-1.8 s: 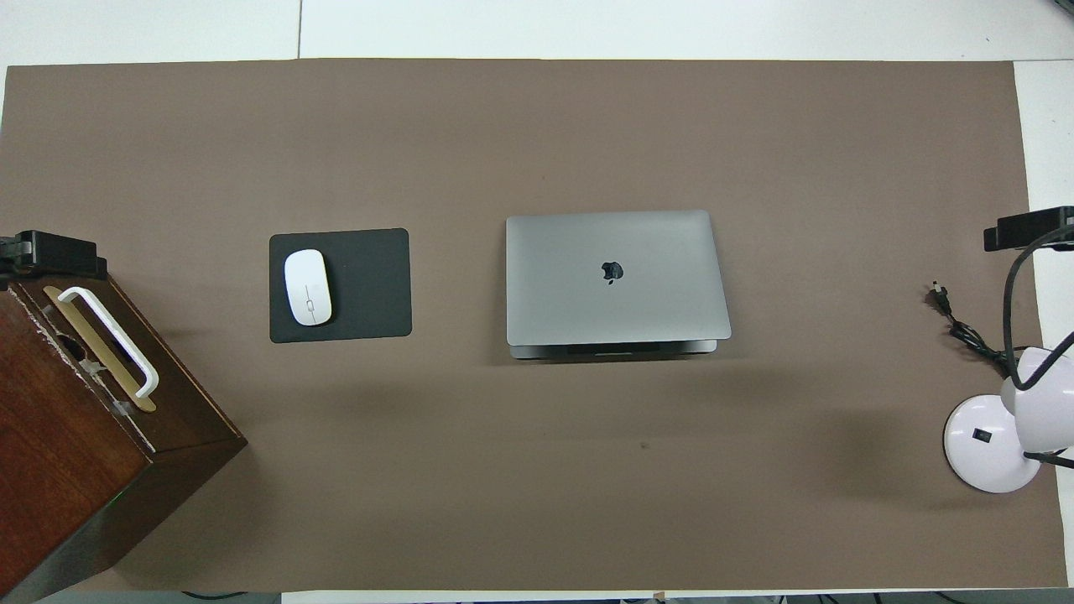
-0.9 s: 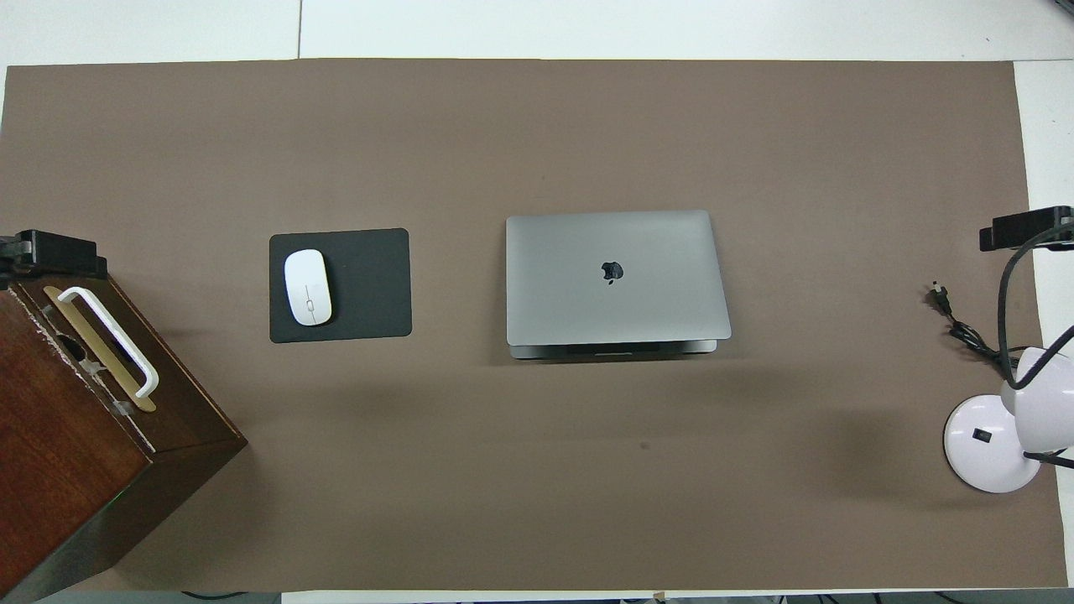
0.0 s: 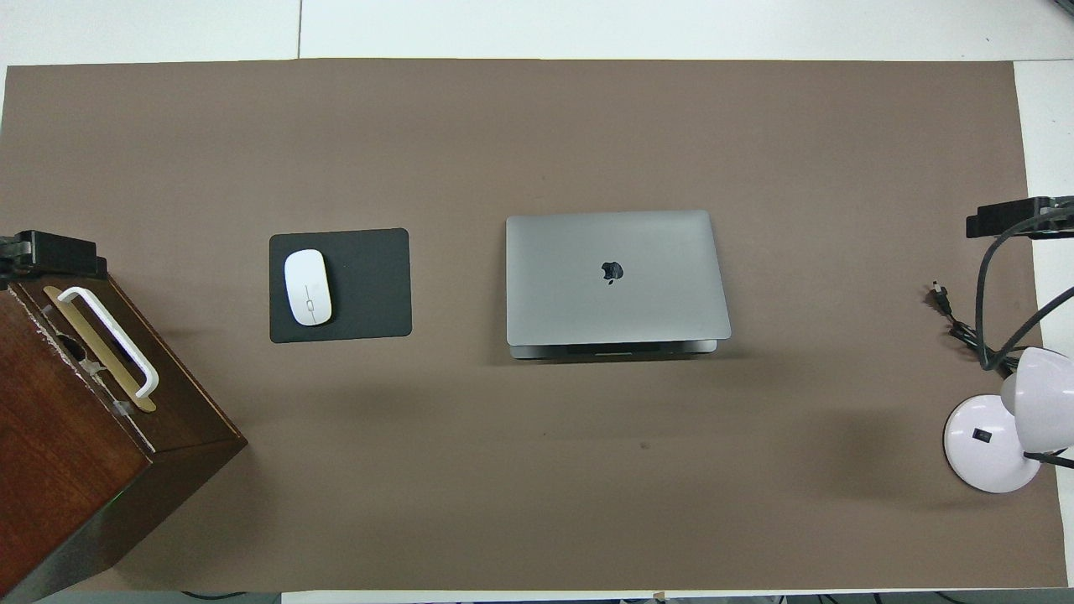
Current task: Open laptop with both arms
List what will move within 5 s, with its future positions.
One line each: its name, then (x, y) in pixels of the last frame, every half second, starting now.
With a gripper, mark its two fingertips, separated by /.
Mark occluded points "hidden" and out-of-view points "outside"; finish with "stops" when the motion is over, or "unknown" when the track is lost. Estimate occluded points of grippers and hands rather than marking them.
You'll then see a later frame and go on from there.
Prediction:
robot's left gripper: (96, 284)/(6, 296) (88, 287)/(31, 295) (69, 290)/(68, 290) (135, 275)/(134, 275) (226, 302)/(226, 302) (300, 330)/(299, 330) (361, 341)/(360, 341) (417, 347)/(416, 347) (452, 347)/(451, 346) (472, 355)/(471, 355) (482, 355)/(481, 355)
robot's right gripper: (1061, 224)/(974, 224) (1016, 212)/(939, 199) (939, 215)/(879, 181) (877, 233)/(836, 188) (819, 253)/(786, 207) (784, 288)/(749, 253) (761, 315)/(730, 283) (714, 352)/(707, 307) (681, 381)/(676, 333) (663, 394)/(653, 346) (651, 385)/(640, 337)

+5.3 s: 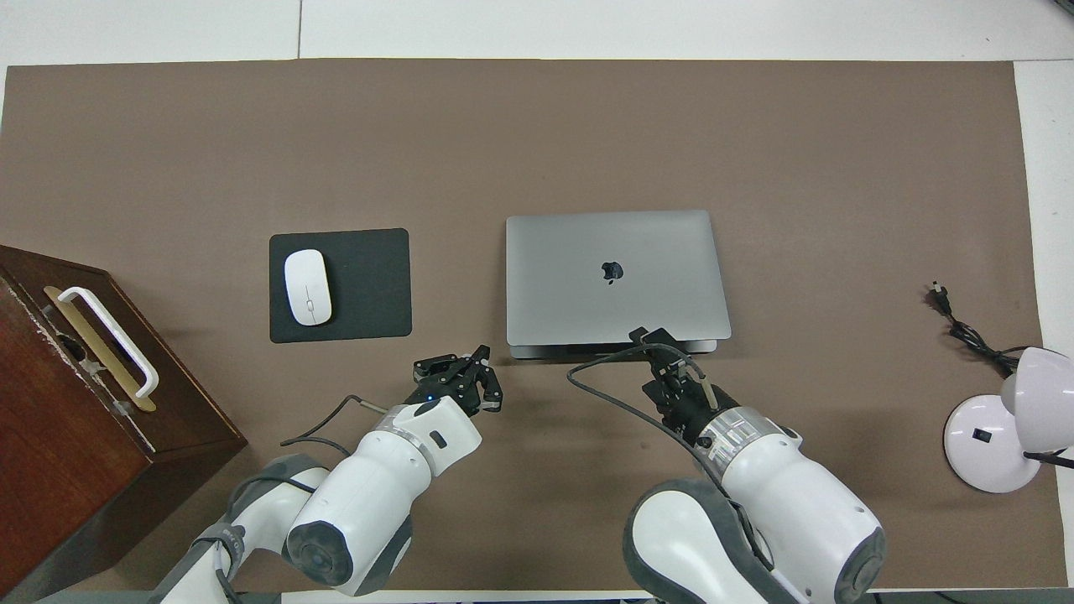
silver laptop: (616, 285) (616, 285) (616, 285) (616, 285) (616, 285) (617, 285) (618, 284) (617, 282) (615, 280) (616, 264) (616, 260)
robot's left gripper: (488, 347)/(487, 347) (499, 331)/(499, 330) (505, 323)/(504, 323) stops
robot's right gripper: (643, 377)/(631, 329) (640, 366)/(627, 317) (637, 355)/(626, 305) (645, 336)/(633, 287) (647, 327)/(635, 278) (640, 317)/(627, 268) (627, 289)/(616, 238) (645, 239)/(635, 186) (664, 197)/(657, 140) (682, 178)/(678, 119) (691, 167)/(689, 107)

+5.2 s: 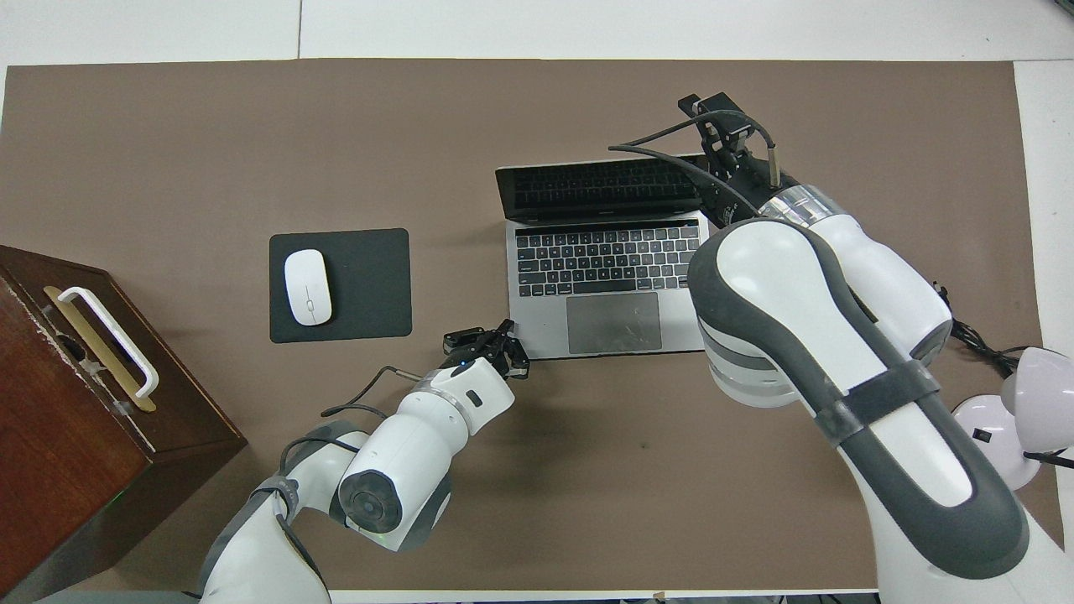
robot's left gripper: (510, 323)/(509, 323) (510, 323)/(510, 323) (510, 324)/(510, 323) (510, 324)/(510, 324) (510, 323)/(510, 323) (521, 322)/(521, 322) (518, 318)/(518, 318) (487, 328)/(487, 327) (406, 345)/(405, 345) (272, 344)/(271, 343) (152, 337)/(118, 334)
robot's right gripper: (687, 164)/(685, 103) (680, 153)/(675, 92) (677, 142)/(656, 89) (672, 141)/(637, 97) (675, 147)/(637, 107) (716, 164)/(668, 131) (806, 214)/(742, 189) (950, 264)/(868, 250) (1066, 231)/(970, 228) (1072, 210)/(978, 206) (1046, 220)/(954, 211)

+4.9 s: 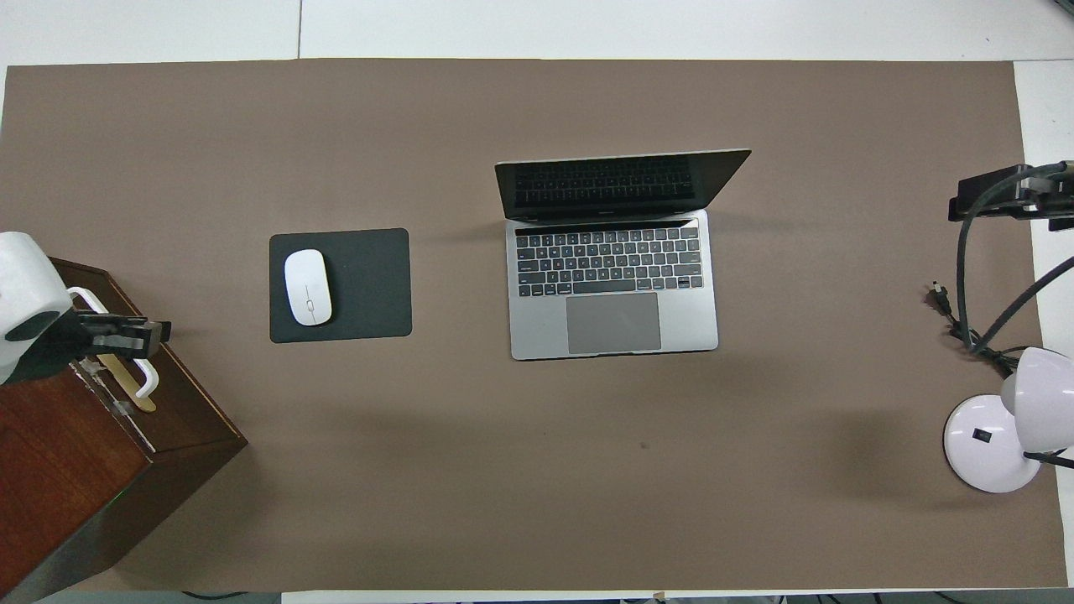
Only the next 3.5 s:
robot's left gripper: (159, 339)/(135, 336) (108, 330)/(28, 328) (77, 305)/outside (59, 287)/outside (74, 288)/outside (69, 286)/outside (56, 288)/outside (57, 285)/outside

